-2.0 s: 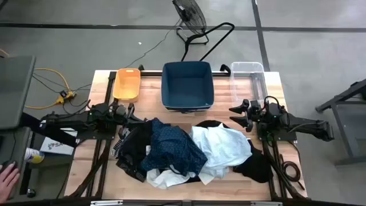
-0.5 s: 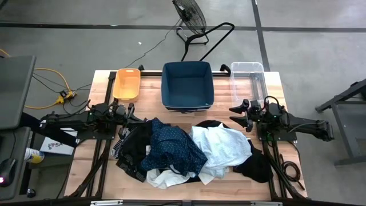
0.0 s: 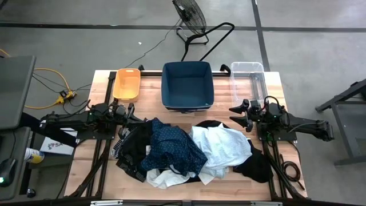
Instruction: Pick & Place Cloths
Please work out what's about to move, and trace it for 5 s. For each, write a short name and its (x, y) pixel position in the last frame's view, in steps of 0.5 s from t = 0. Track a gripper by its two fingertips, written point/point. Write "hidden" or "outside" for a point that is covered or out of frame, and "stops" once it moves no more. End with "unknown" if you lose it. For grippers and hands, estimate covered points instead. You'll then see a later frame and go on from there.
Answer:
navy patterned shorts: (174, 149) (174, 149) (174, 149) (174, 149) (174, 149) (174, 149) (174, 149) (174, 149) (171, 145) (168, 140) (165, 136)
robot's left gripper: (145, 125)/(145, 125) (144, 120)/(144, 120) (158, 123)/(158, 123) (160, 132)/(159, 136) (157, 141)/(152, 151) (167, 142)/(161, 153) (171, 143)/(166, 154) (170, 141)/(167, 151) (166, 147)/(166, 149) (164, 140)/(164, 141) (163, 117)/(163, 119)

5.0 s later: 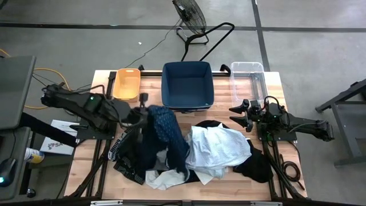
navy patterned shorts: (165, 136) (168, 105) (178, 85) (182, 71) (186, 79) (187, 87) (187, 89) stops
robot's left gripper: (163, 117)/(163, 119) (167, 86)/(168, 88) (171, 51)/(172, 53) (183, 44)/(184, 45) (191, 56)/(192, 58) (190, 69)/(191, 71) (185, 78)/(185, 79) (185, 86)/(186, 87) (184, 87)/(186, 90) (182, 77)/(190, 86) (192, 99)/(191, 110)

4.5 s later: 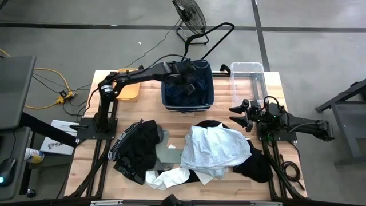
robot's left gripper: (182, 77)/(190, 86) (192, 99)/(191, 110) (194, 124)/(189, 134) (198, 135)/(190, 144) (197, 132)/(190, 141) (199, 135)/(190, 145) (196, 140)/(192, 144) (192, 142)/(192, 142) (192, 135)/(192, 135) (186, 136)/(183, 141) (182, 139)/(175, 152)

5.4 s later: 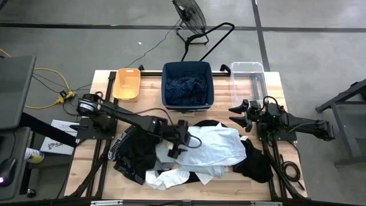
light blue shorts: (208, 149) (208, 149) (210, 150) (205, 151) (196, 147) (190, 144) stops
black underwear with tag: (213, 140) (213, 140) (212, 140) (208, 140) (205, 139) stops
white sock: (205, 161) (205, 161) (204, 161) (197, 159) (190, 152) (185, 146) stops
robot's left gripper: (191, 137)/(187, 151) (194, 145)/(190, 158) (192, 148)/(189, 159) (187, 154)/(186, 155) (186, 144)/(185, 145) (184, 139)/(183, 140) (175, 143)/(174, 143) (177, 140)/(174, 147) (182, 144)/(177, 154) (181, 145)/(179, 149) (181, 143)/(181, 144)

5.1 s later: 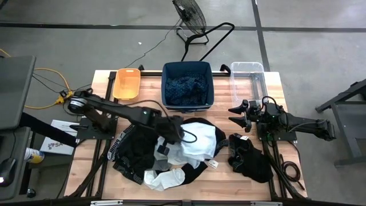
light blue shorts: (188, 143) (192, 127) (197, 106) (193, 90) (191, 83) (190, 83) (187, 86) (189, 88) stops
robot's left gripper: (182, 142)/(182, 142) (184, 124)/(184, 124) (186, 95)/(186, 96) (189, 76)/(189, 76) (193, 71)/(193, 71) (181, 73)/(181, 73) (175, 86)/(175, 86) (179, 91)/(179, 92) (179, 79)/(182, 88) (185, 81)/(186, 82) (187, 77)/(187, 77)

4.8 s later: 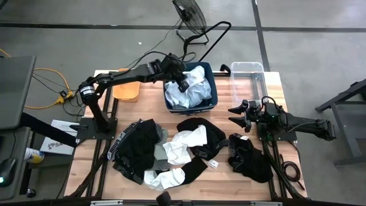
robot's left gripper: (187, 76)/(187, 76) (189, 88)/(189, 88) (187, 85)/(189, 88) (184, 78)/(188, 87) (190, 107)/(190, 108) (181, 127)/(181, 127) (175, 122)/(175, 122) (174, 121)/(174, 121) (169, 124)/(169, 124) (153, 125)/(153, 126) (143, 124)/(144, 130)

